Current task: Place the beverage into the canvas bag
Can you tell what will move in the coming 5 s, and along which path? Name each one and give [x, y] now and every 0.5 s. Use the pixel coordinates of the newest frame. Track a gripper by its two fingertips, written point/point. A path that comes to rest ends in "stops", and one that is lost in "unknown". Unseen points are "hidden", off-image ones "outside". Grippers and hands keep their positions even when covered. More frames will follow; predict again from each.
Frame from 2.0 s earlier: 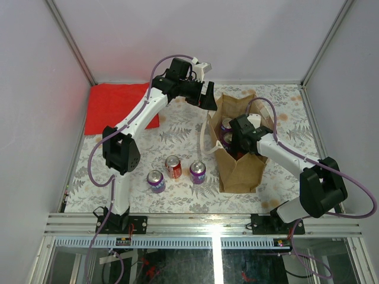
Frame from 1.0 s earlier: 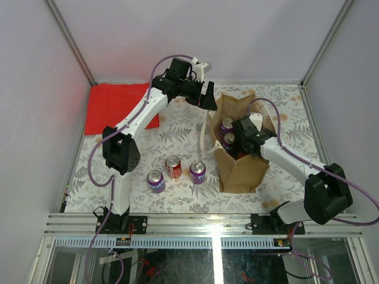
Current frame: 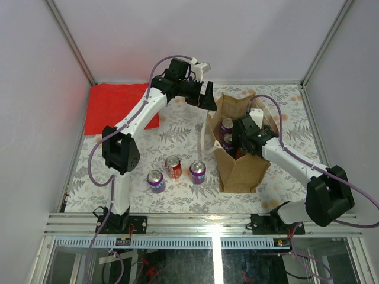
robot's left gripper: [203, 103]/[216, 108] [203, 102]/[216, 107] [194, 86]/[207, 97] [173, 123]/[183, 137] [172, 133]/[180, 148] [172, 134]/[180, 150] [172, 137]/[180, 153] [173, 143]/[178, 160] [173, 142]/[178, 160] [172, 149]/[176, 168] [173, 154]/[178, 172]
robot's right gripper: [239, 142]/[260, 144] [238, 133]/[259, 136] [235, 112]/[258, 115] [242, 98]/[262, 101] [243, 141]/[253, 142] [249, 167]/[252, 167] [248, 171]/[254, 170] [243, 167]/[258, 167] stops

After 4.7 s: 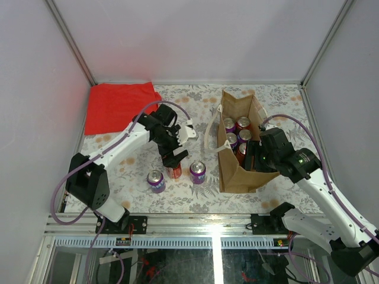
red soda can: [174, 167] [174, 167] [176, 155] [178, 139] [194, 95] [230, 91] [242, 129] [242, 151] [238, 146] [232, 147] [231, 151]
robot's left gripper: [173, 150]/[177, 168] [173, 155]/[177, 173] [174, 158]/[177, 168] [175, 138]/[180, 150] [187, 84]/[197, 95] [225, 84]/[234, 96] [236, 121]/[241, 133] [240, 137]/[244, 150] [236, 134]/[241, 147] [230, 133]/[234, 147] [227, 139]/[230, 152]
robot's right gripper: [242, 165]/[258, 166] [242, 165]/[258, 166] [240, 163]/[261, 165] [244, 145]/[266, 147] [251, 133]/[275, 136] [265, 134]/[289, 141] [273, 140]/[298, 147] [279, 143]/[305, 151] [279, 144]/[306, 151] stops

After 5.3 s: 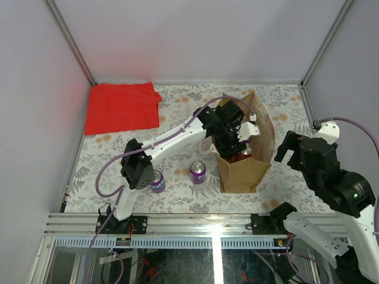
robot's left gripper: [227, 145]/[230, 157] [228, 146]/[231, 158] [228, 145]/[232, 157] [228, 146]/[232, 158] [227, 146]/[231, 158] [226, 145]/[230, 157] [227, 141]/[232, 155] [228, 133]/[234, 148] [231, 121]/[239, 136] [184, 77]/[201, 86] [128, 99]/[145, 99]
robot's right gripper: [279, 147]/[305, 154] [279, 146]/[305, 153] [279, 146]/[305, 153] [279, 146]/[305, 153] [279, 146]/[305, 153] [279, 146]/[305, 154] [279, 146]/[305, 153] [278, 145]/[304, 153] [278, 145]/[303, 152] [248, 110]/[274, 111] [195, 98]/[213, 89]

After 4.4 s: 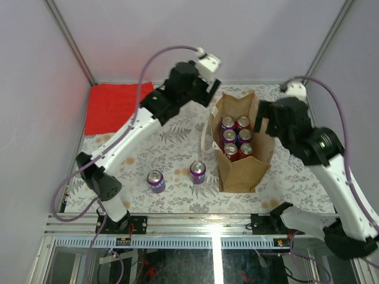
purple soda can: [198, 172] [198, 172] [198, 172] [198, 172] [198, 173] [198, 173] [180, 147] hidden hidden hidden hidden
robot's left gripper: [198, 81]/[213, 92] [135, 95]/[152, 96] [129, 113]/[145, 112] [128, 114]/[144, 112] [130, 115]/[145, 112] [131, 115]/[146, 112] [132, 115]/[147, 112] [133, 114]/[148, 111] [137, 113]/[151, 110] [140, 111]/[153, 108] [145, 108]/[158, 105]
robot's right gripper: [258, 120]/[284, 123] [205, 89]/[224, 82] [181, 146]/[194, 133] [188, 168]/[200, 155] [193, 177]/[205, 164] [197, 177]/[205, 169] [178, 156]/[190, 146] [191, 119]/[206, 111] [236, 103]/[255, 100] [240, 136]/[258, 134] [238, 158]/[255, 156]

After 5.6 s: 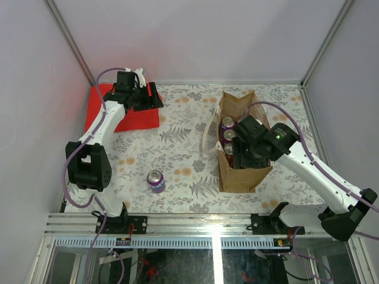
robot's left gripper: [150, 107]/[163, 105] [152, 106]/[165, 104] [152, 107]/[165, 104] [154, 106]/[167, 104] [156, 106]/[168, 104] [158, 105]/[171, 102] [159, 106]/[172, 103] [161, 105]/[173, 103] stops
robot's right gripper: [235, 167]/[252, 167] [232, 172]/[248, 171] [231, 172]/[247, 171] [232, 169]/[248, 167] [232, 173]/[247, 172] [234, 173]/[250, 172] [236, 179]/[251, 178] [237, 179]/[252, 179] [238, 179]/[253, 178] [241, 183]/[262, 182] [239, 174]/[261, 173]

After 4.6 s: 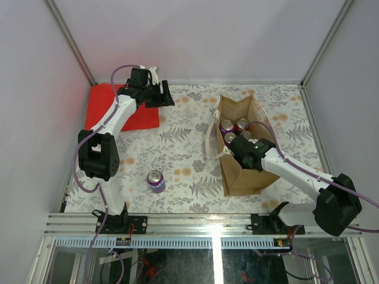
robot's left gripper: [162, 105]/[175, 103] [163, 106]/[176, 104] [163, 106]/[176, 104] [163, 105]/[176, 105] [164, 101]/[176, 104] [155, 125]/[162, 139] [152, 144]/[156, 164] [156, 156]/[161, 176] [155, 164]/[162, 184] [153, 169]/[160, 187] [154, 174]/[159, 185]
robot's right gripper: [241, 183]/[262, 182] [239, 174]/[261, 172] [238, 164]/[260, 162] [237, 155]/[260, 154] [237, 138]/[261, 138] [236, 103]/[260, 105] [236, 110]/[259, 112] [237, 115]/[261, 116] [241, 119]/[264, 120] [241, 120]/[264, 121] [242, 122]/[266, 123]

